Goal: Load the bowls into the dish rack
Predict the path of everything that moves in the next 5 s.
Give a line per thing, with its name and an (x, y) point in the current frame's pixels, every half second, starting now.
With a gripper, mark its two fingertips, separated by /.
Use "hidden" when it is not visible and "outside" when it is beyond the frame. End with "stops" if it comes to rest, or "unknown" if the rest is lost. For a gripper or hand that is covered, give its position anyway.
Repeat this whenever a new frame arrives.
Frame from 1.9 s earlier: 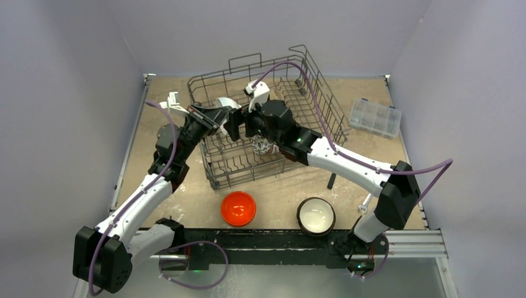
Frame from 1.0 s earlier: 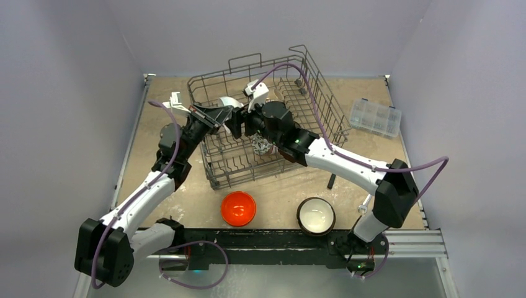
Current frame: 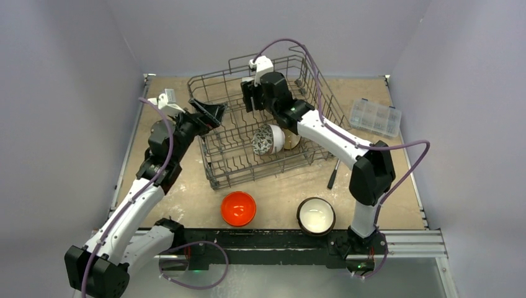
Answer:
robot's left gripper: (209, 111)/(225, 104) (190, 128)/(215, 124) (186, 138)/(212, 138) stops
robot's right gripper: (245, 98)/(263, 91) (246, 100)/(262, 91) (244, 98)/(259, 88) (252, 97)/(267, 86) (251, 97)/(265, 86) (251, 97)/(264, 86) (247, 110)/(260, 97) (246, 110)/(260, 99) (251, 94)/(267, 84) (246, 103)/(261, 92) (244, 102)/(258, 91)

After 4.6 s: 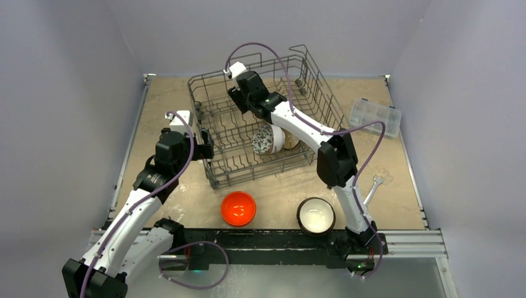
white bowl: hidden hidden hidden hidden hidden hidden (244, 108) (250, 101) (256, 100) (251, 99) (248, 109)
robot's right gripper: (245, 101)/(259, 91) (244, 103)/(258, 92) (247, 103)/(262, 94) (248, 103)/(264, 95) (242, 99)/(258, 90) (237, 106)/(252, 97) (236, 107)/(251, 98) (238, 101)/(254, 93) (247, 93)/(264, 87) (248, 88)/(257, 85) (247, 83)/(247, 83)

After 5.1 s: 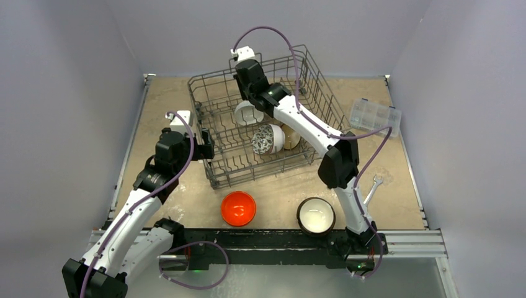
robot's left gripper: (188, 140)/(213, 141) (202, 128)/(225, 128) (205, 128)/(228, 128) (206, 133)/(228, 132) (206, 132)/(227, 129) (221, 107)/(240, 108) (231, 97)/(244, 104) (239, 100)/(240, 101) (236, 101)/(237, 101) (236, 77)/(237, 78) (240, 89)/(241, 89)
robot's right gripper: (247, 86)/(248, 86) (248, 104)/(260, 97) (247, 110)/(258, 100) (253, 100)/(253, 100) (257, 102)/(257, 102) (262, 86)/(264, 84) (269, 105)/(272, 103) (269, 106)/(274, 104) (265, 108)/(276, 102) (256, 110)/(274, 98) (256, 106)/(271, 94)

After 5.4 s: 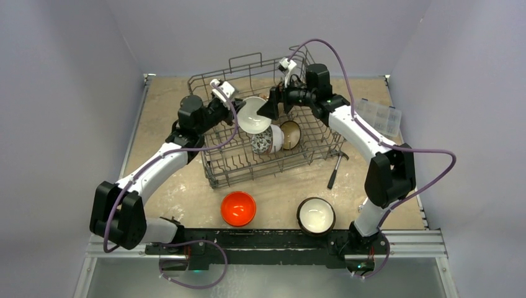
white bowl: (253, 114) (254, 112) (255, 109) (255, 109) (254, 109) (255, 105) (255, 101) (256, 97) hidden (243, 103) (241, 107)
robot's left gripper: (244, 101)/(245, 101) (244, 98)/(245, 99) (244, 95)/(245, 95) (245, 95)/(246, 96) (232, 89)/(246, 99) (188, 95)/(216, 100) (174, 116)/(202, 118) stops
robot's right gripper: (257, 112)/(269, 100) (257, 127)/(262, 120) (259, 122)/(264, 113) (259, 116)/(264, 110) (257, 110)/(266, 107) (247, 91)/(263, 88) (240, 96)/(258, 91) (244, 95)/(262, 90) (237, 100)/(253, 93) (236, 102)/(252, 95) (234, 112)/(254, 103)

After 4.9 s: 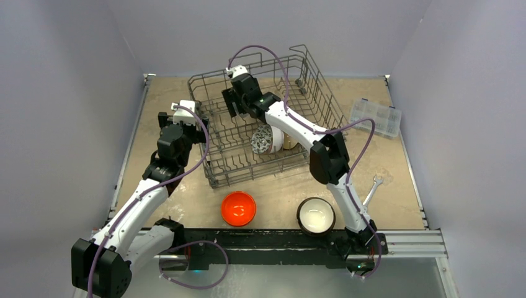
robot's left gripper: (175, 119)/(203, 122) (175, 119)/(203, 122) (176, 120)/(204, 123) (193, 117)/(219, 121) (228, 126)/(249, 131) (247, 139)/(262, 140) (260, 143)/(273, 147) (273, 142)/(276, 143) (273, 138)/(274, 139) (253, 126)/(260, 128) (215, 123)/(233, 126)
robot's right gripper: (234, 107)/(253, 99) (234, 111)/(254, 103) (237, 94)/(259, 87) (254, 111)/(275, 106) (277, 117)/(297, 112) (270, 127)/(286, 122) (274, 130)/(285, 127) (274, 130)/(286, 127) (275, 131)/(286, 128) (277, 126)/(288, 123) (262, 131)/(272, 124)

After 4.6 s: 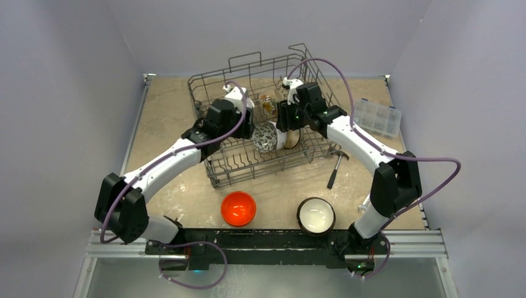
black-and-white patterned bowl: (269, 137) (269, 137) (269, 137) (271, 138) (273, 141) (275, 142) (275, 143) (273, 144) (271, 146) stops
beige floral bowl: (270, 103) (270, 103) (271, 103) (272, 104) (273, 106) (272, 106) (271, 107) (273, 108) (276, 108) (281, 106) (281, 105)
robot's left gripper: (242, 124)/(254, 127) (216, 125)/(234, 130) (223, 133)/(232, 137) (228, 137)/(229, 138) (229, 143)/(231, 144) (230, 143)/(231, 144) (228, 144)/(229, 145) (227, 149)/(229, 149) (230, 158)/(231, 158) (230, 150)/(243, 151) (237, 145)/(254, 146)
robot's right gripper: (277, 126)/(288, 122) (257, 137)/(268, 128) (258, 159)/(266, 145) (253, 172)/(259, 156) (248, 182)/(252, 161) (243, 183)/(245, 175) (240, 182)/(242, 176) (238, 185)/(240, 179) (235, 182)/(237, 176) (240, 177)/(245, 169) (250, 149)/(264, 135)

